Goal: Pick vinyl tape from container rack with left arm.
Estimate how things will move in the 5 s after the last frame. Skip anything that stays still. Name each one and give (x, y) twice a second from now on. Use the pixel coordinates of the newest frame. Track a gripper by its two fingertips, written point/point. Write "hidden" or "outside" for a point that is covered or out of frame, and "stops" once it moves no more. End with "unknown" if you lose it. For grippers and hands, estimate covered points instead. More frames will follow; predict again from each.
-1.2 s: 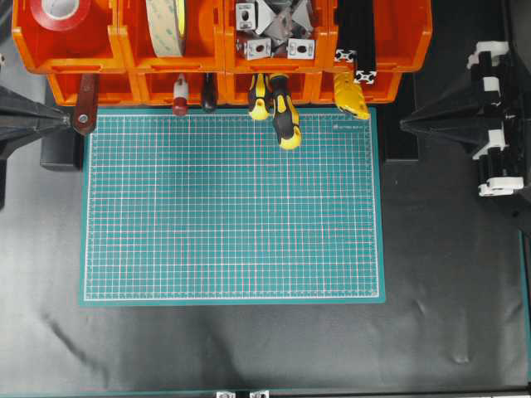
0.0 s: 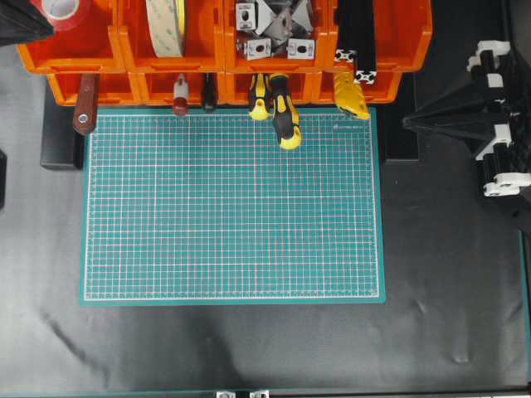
red vinyl tape roll: (61, 5) (61, 5) (62, 7) (61, 7) (60, 7) hidden hidden hidden (207, 214) stops
robot's left gripper: (56, 30)/(56, 37) outside/(75, 57) (76, 1)/(77, 67) (77, 2)/(80, 64) (74, 17)/(74, 36) (75, 40)/(74, 63) (182, 208)/(178, 228) (208, 231)/(205, 246) (212, 227)/(209, 242) (215, 206)/(206, 257) (165, 193)/(150, 256)
robot's right gripper: (415, 122)/(414, 112) (421, 121)/(420, 111) (425, 120)/(423, 110) (425, 120)/(423, 110) (425, 121)/(423, 111) (427, 120)/(426, 110) (433, 118)/(432, 107) (443, 114)/(441, 104) (446, 113)/(444, 103) stops

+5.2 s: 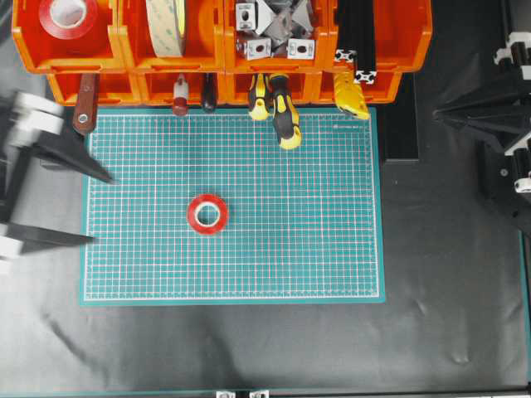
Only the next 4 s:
robot's left gripper: (114, 174)/(95, 242) outside outside outside outside outside outside outside (2, 120)/outside
robot's right gripper: (449, 113)/(448, 103) (448, 119)/(446, 109) (458, 111)/(456, 101) (459, 113)/(457, 102) (464, 109)/(462, 98) (446, 124)/(444, 114) (437, 134)/(436, 124) (434, 136)/(432, 126) (430, 138)/(428, 128)

